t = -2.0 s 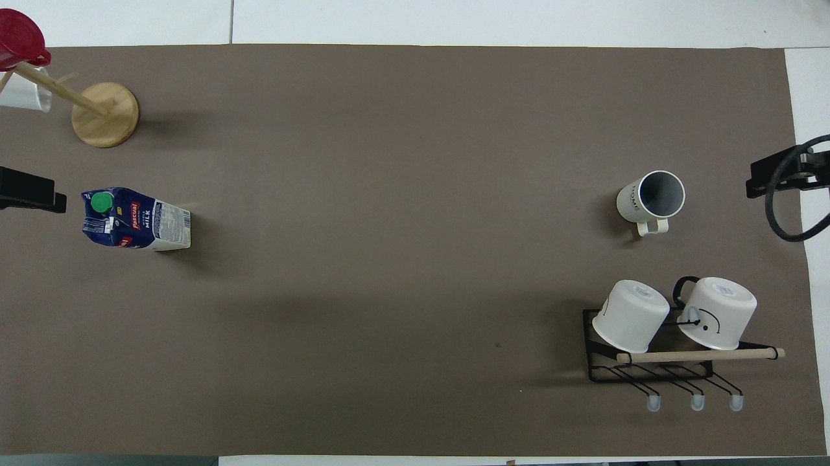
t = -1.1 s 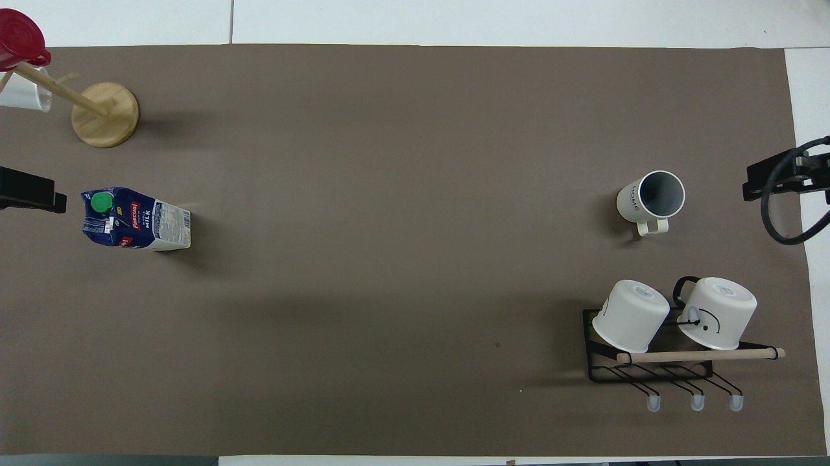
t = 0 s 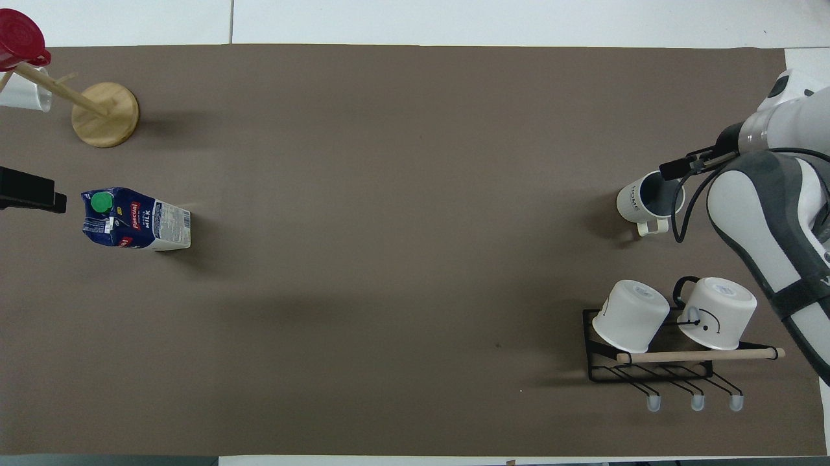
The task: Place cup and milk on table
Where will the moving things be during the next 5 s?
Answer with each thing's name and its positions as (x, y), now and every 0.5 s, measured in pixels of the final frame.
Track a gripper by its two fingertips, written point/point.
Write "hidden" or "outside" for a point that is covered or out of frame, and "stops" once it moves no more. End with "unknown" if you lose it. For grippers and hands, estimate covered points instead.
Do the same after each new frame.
white mug with dark interior: (651, 201) (651, 201) (649, 199) (617, 179) (509, 183) (458, 206) (450, 214) stops
blue milk carton with green cap: (136, 220) (136, 220) (136, 220) (136, 220) (136, 220) (136, 220) (136, 220) (129, 217) (121, 208) (187, 181) (304, 188)
robot's left gripper: (55, 203)/outside (53, 203)/outside (74, 196)/(4, 201) (82, 195)/(18, 202) (100, 204)/(39, 209) (122, 209)/(66, 215) (125, 202)/(69, 208) (118, 201)/(91, 204) (94, 189)/(67, 191) (179, 160)/(151, 165) (297, 167)/(271, 174)
robot's right gripper: (713, 155)/(664, 171) (692, 175)/(650, 190) (669, 181)/(656, 187) (644, 171)/(642, 172) (526, 171)/(524, 172) (478, 195)/(476, 196) (465, 209)/(463, 210) (476, 206)/(464, 209) (569, 163)/(515, 170) (737, 176)/(666, 173) outside/(759, 188)

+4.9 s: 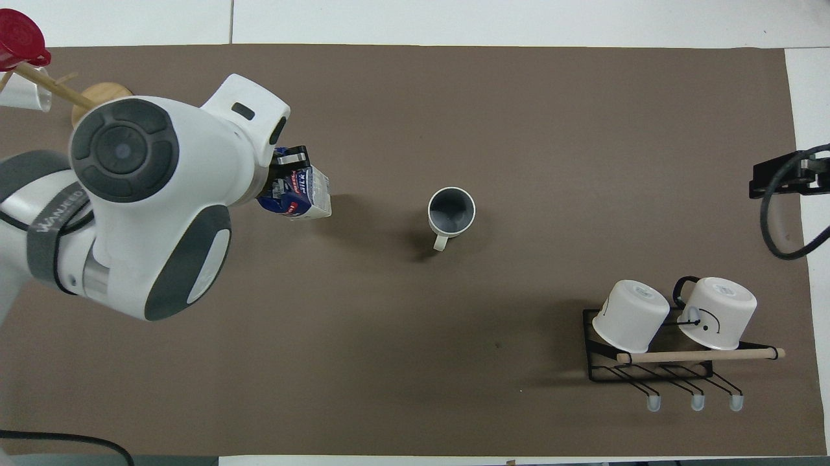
blue milk carton with green cap: (290, 186) (359, 196) (377, 199) hidden hidden hidden (389, 214) stops
robot's left gripper: (285, 166)/(258, 172) (368, 175)/(344, 182) (386, 180)/(361, 186) (395, 194)/(371, 199) (399, 199)/(375, 204) (412, 192)/(357, 203) (321, 165)/(258, 185) (186, 162)/(120, 175) (78, 178)/(9, 185) (56, 188)/outside (72, 192)/(2, 199)
robot's right gripper: outside/(754, 190) outside/(757, 182) (826, 188)/(748, 181) (824, 189)/(746, 182) (817, 194)/(741, 187) (815, 196)/(739, 189) (815, 196)/(739, 189) (813, 198)/(737, 191) (812, 198)/(736, 192) (805, 197)/(729, 191) (805, 196)/(729, 190)

